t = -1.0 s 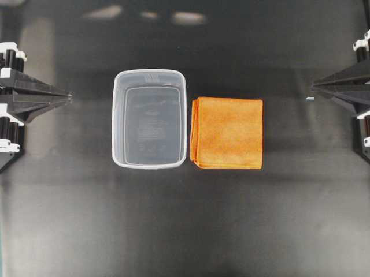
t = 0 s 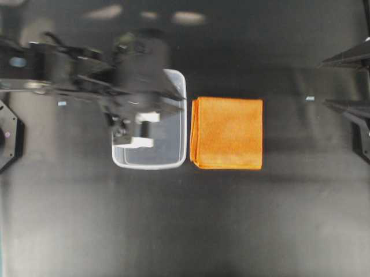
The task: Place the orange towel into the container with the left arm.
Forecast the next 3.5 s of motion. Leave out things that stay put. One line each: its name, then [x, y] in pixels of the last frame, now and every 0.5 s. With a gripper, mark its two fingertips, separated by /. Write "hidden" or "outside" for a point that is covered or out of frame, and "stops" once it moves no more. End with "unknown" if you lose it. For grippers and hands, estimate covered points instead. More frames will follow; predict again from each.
orange towel: [227, 133] [227, 133] [227, 133] [226, 133] [227, 144] [179, 105] [148, 122] [147, 128]
left gripper: [184, 98]/[183, 110] [200, 105]/[196, 124] [215, 113]/[210, 139] [219, 120]/[214, 141] [216, 112]/[215, 117] [134, 92]/[132, 98] [129, 101]/[128, 106] [134, 105]/[133, 111]
right gripper: [317, 66]/[323, 102] [321, 64]/[327, 101] [326, 62]/[330, 100] [327, 61]/[331, 100] stops

